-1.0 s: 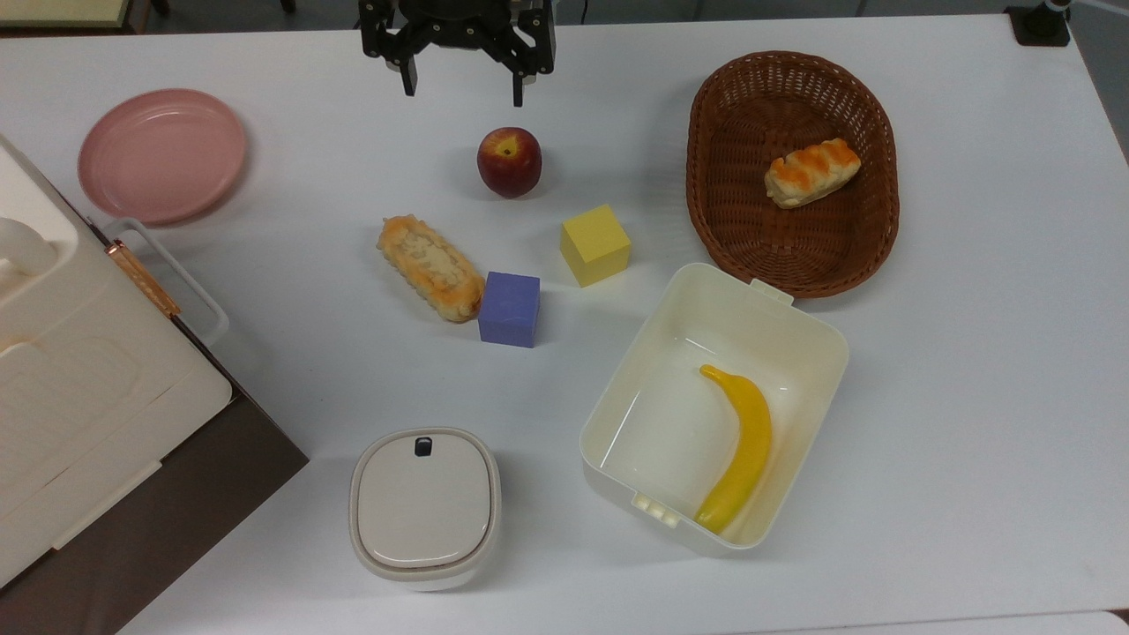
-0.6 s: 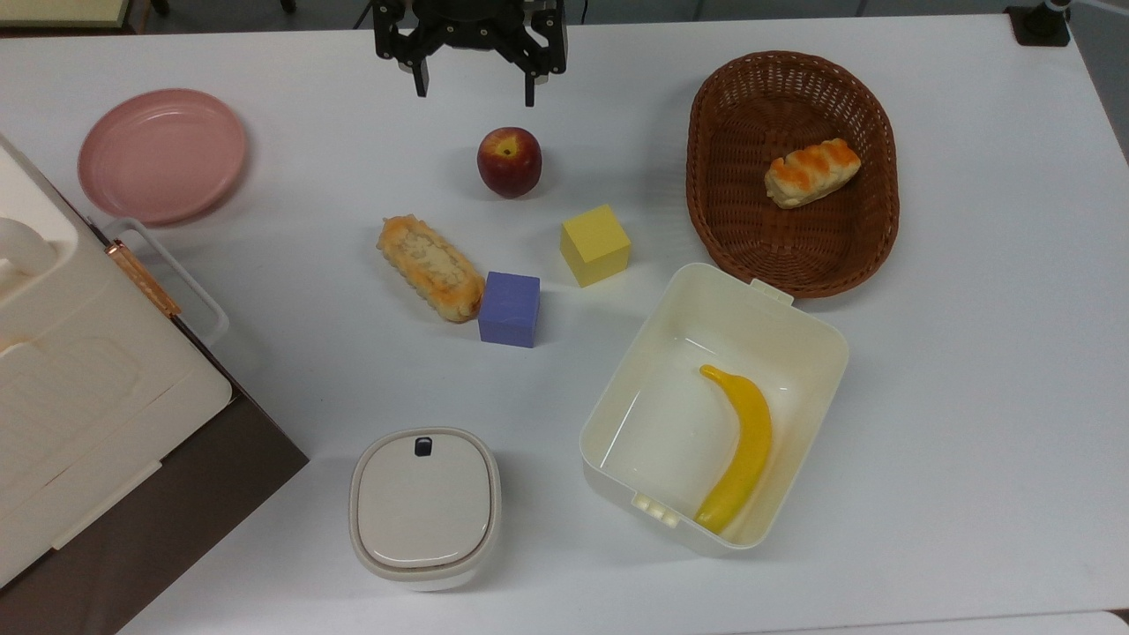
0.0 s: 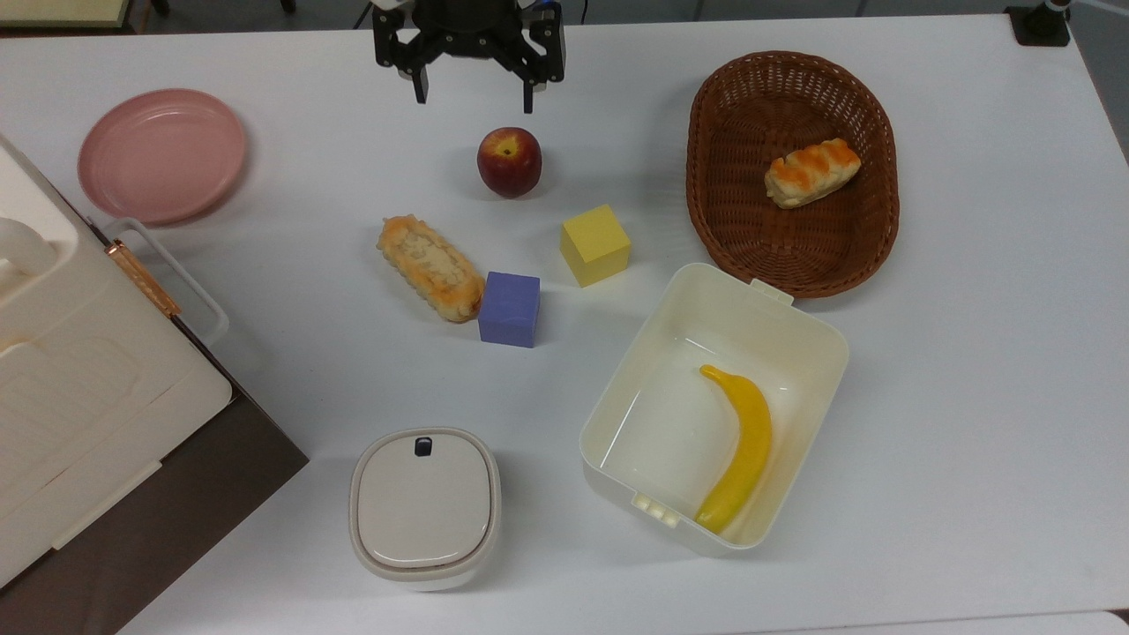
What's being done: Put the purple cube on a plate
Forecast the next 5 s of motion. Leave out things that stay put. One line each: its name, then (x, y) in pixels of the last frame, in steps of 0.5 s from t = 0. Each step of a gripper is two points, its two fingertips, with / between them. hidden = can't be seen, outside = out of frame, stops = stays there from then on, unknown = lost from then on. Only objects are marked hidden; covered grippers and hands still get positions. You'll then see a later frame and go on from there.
purple cube: (510, 309) (510, 309) (510, 309) (510, 309) (513, 310) (501, 309) (394, 257) (272, 205) (200, 144) (149, 117) (146, 129)
long golden bread roll: (432, 268) (432, 268) (432, 268) (432, 268) (432, 268) (425, 268) (378, 263) (414, 242) stops
gripper: (426, 95)/(523, 104) (434, 158)/(526, 166) (448, 241)/(530, 251) (461, 288)/(539, 298) (486, 303)/(555, 311) (480, 305)/(528, 311) (372, 252)/(424, 257) (236, 203)/(290, 206) (164, 137)/(217, 132) (111, 108)/(161, 104) (122, 139)/(174, 134)

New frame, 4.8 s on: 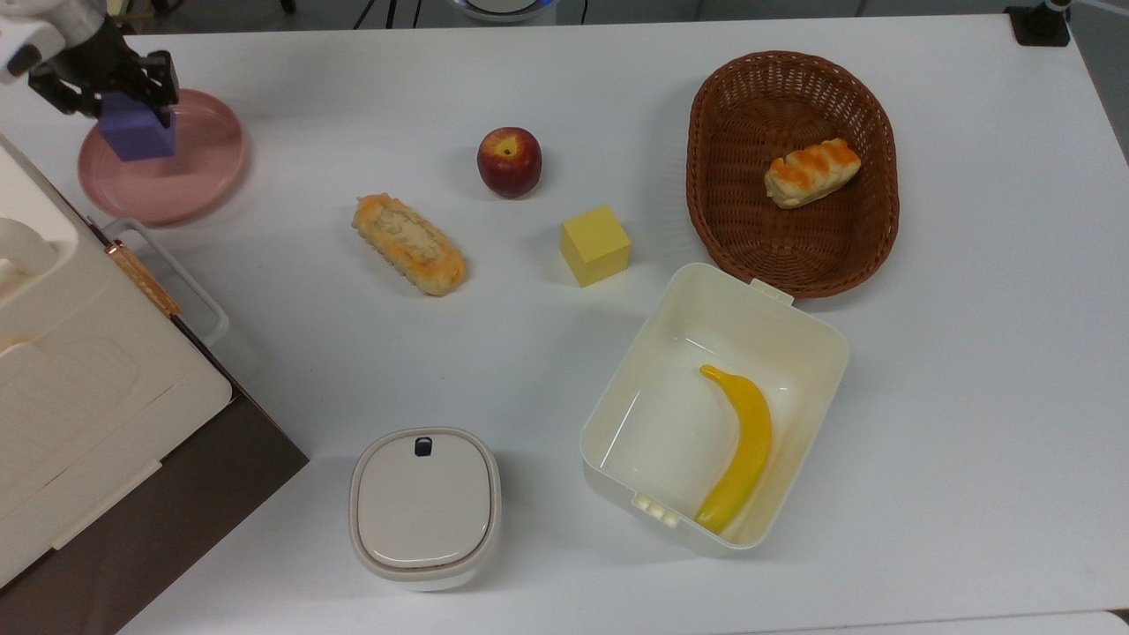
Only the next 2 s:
purple cube: (138, 123) (156, 137) (171, 148) stops
gripper: (114, 125)/(163, 121) (107, 139)/(182, 132) (114, 133)/(198, 131) (204, 112)/(292, 126) (326, 89)/(422, 104)

